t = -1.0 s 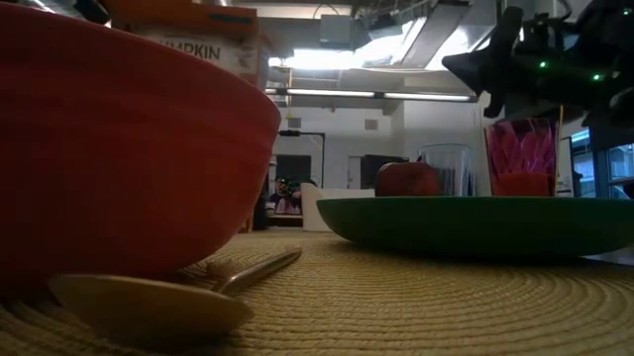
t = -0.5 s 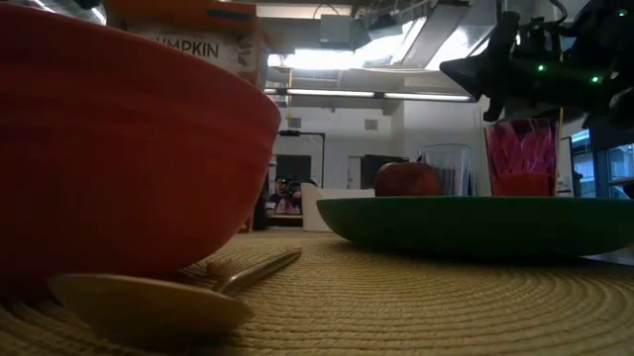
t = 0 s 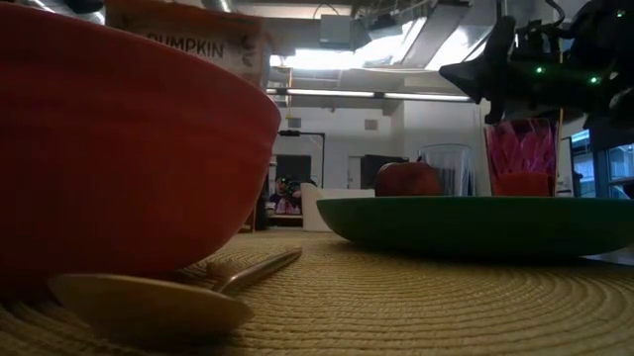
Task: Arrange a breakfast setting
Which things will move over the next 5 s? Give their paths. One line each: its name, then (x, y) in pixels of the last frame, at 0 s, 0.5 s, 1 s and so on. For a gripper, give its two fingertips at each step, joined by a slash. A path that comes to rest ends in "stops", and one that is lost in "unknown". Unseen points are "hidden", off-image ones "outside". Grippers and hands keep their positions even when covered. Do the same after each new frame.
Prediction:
robot's left gripper: outside outside outside outside (99, 6)/outside (103, 9)/outside (101, 19)/outside (100, 51)/(78, 25) (101, 51)/(78, 26) (101, 51)/(78, 26) (95, 47)/(71, 22)
robot's right gripper: (439, 72)/(439, 72) (437, 77)/(437, 77) (446, 66)/(446, 66) (455, 30)/(455, 30) outside (527, 2)/(527, 2) (541, 7)/(541, 8) (562, 41)/(561, 41) (570, 57)/(570, 57) (618, 42)/(618, 42) (614, 69)/(613, 69)

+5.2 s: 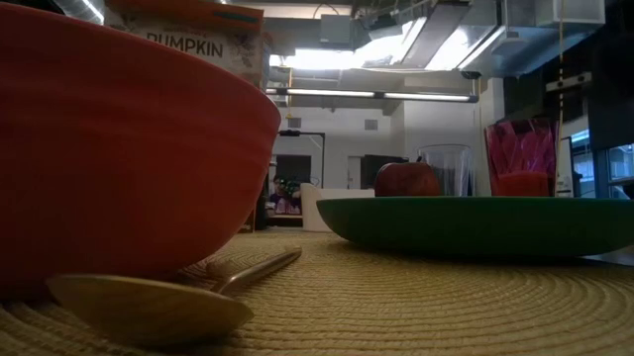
robot's right gripper: (611, 45)/(610, 45) outside (618, 64)/(618, 64) (624, 84)/(623, 84) stops

